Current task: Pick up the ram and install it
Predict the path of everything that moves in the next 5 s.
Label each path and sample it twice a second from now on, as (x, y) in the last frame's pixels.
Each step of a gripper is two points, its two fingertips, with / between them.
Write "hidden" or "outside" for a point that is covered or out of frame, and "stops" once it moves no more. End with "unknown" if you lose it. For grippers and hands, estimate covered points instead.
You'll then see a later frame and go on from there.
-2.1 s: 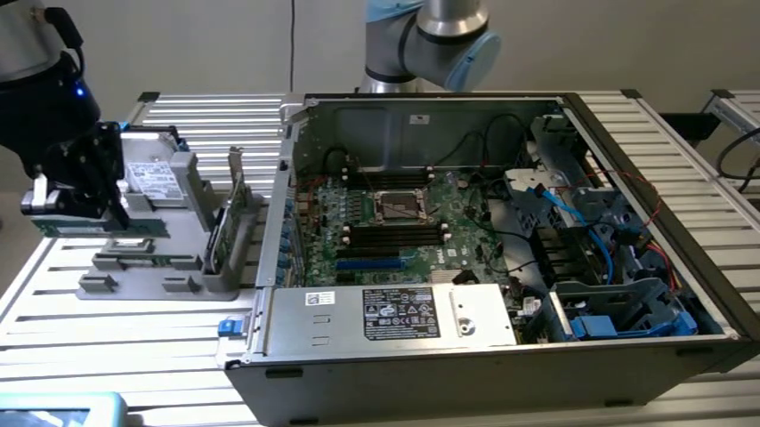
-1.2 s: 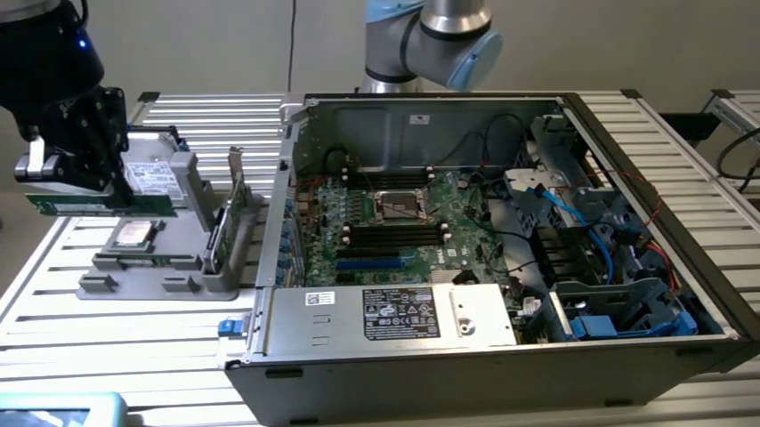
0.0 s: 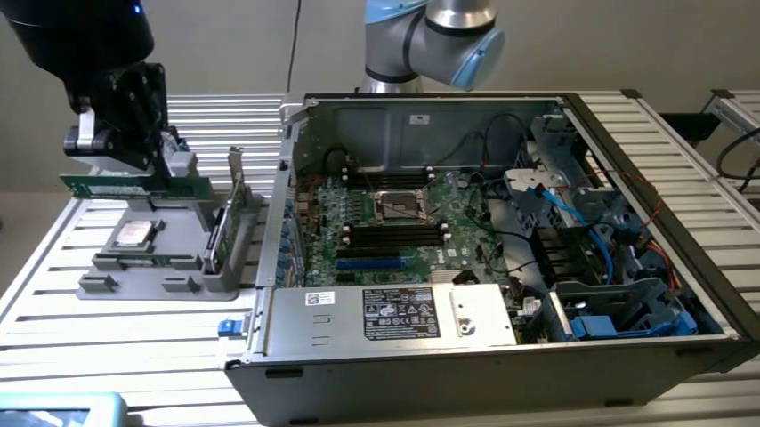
green RAM stick: (138, 187) (161, 183) (188, 180) (211, 177) (232, 176) (257, 175) (281, 174) (306, 173) (330, 171) (355, 170) (374, 164)
gripper: (161, 184)/(160, 187) (184, 181)/(183, 183) (207, 177)/(206, 179) (231, 175)/(231, 177) (256, 174)/(255, 176) (280, 173)/(280, 175) (305, 172)/(305, 175) (330, 172)/(330, 174) (354, 171)/(354, 174) (378, 169)/(378, 172) (398, 164)/(399, 167)

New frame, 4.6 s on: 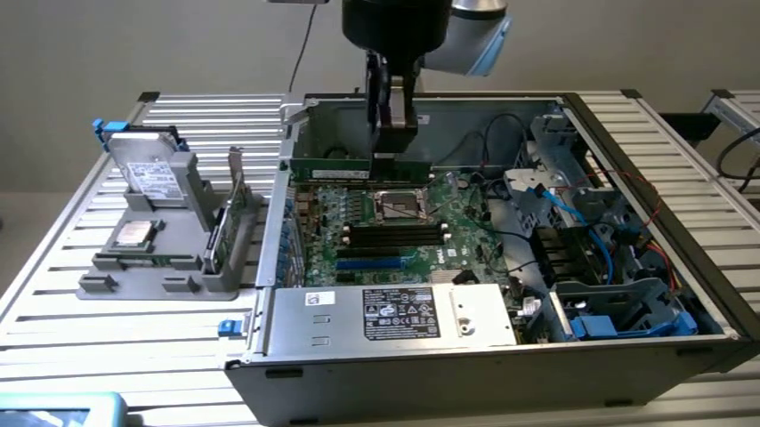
green RAM stick: (360, 170) (377, 163) (393, 156) (401, 149) (406, 142) (405, 138) stops
gripper: (382, 168)/(383, 171) (401, 163)/(402, 165) (411, 153)/(412, 155) (420, 145)/(420, 147) (424, 140)/(425, 142) (423, 133)/(423, 135) (421, 131)/(422, 133) stops

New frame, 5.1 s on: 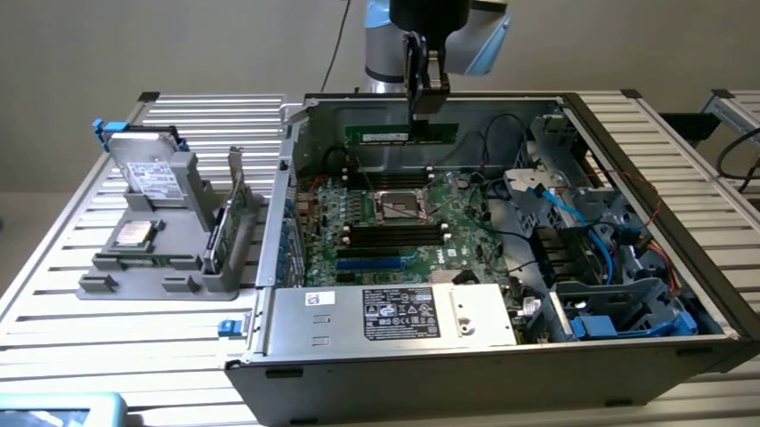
green RAM stick: (401, 135) (401, 136) (401, 139) (401, 144) (401, 146) (401, 149) (401, 153) (401, 155) (401, 160) (401, 165) (401, 170)
gripper: (417, 131)/(417, 133) (417, 131)/(417, 133) (416, 135)/(417, 137) (416, 140)/(416, 141) (416, 142)/(416, 144) (416, 145)/(416, 147) (417, 149)/(417, 151) (417, 152)/(417, 153) (417, 153)/(417, 155) (416, 159)/(417, 160) (415, 165)/(416, 166)

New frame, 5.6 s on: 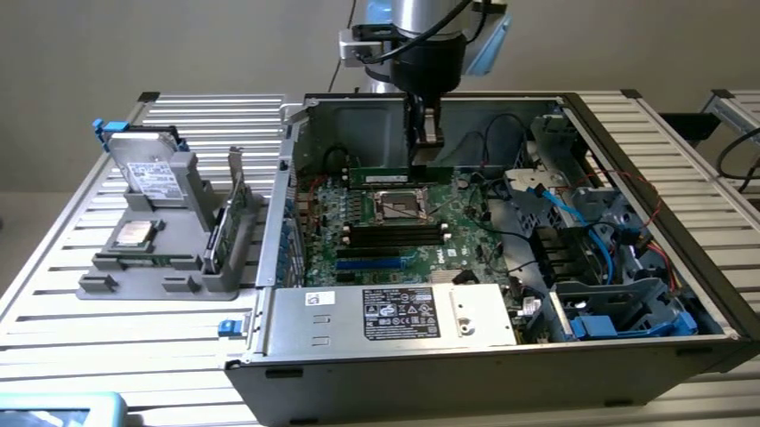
green RAM stick: (400, 177) (400, 182) (400, 187) (399, 193) (399, 198) (399, 201) (399, 205) (399, 207) (399, 210) stops
gripper: (416, 173)/(416, 175) (415, 181)/(416, 183) (415, 186)/(415, 188) (414, 191)/(415, 193) (413, 196)/(414, 198) (413, 199)/(413, 201) (413, 202)/(413, 204) (413, 205)/(413, 207) (412, 208)/(412, 209) stops

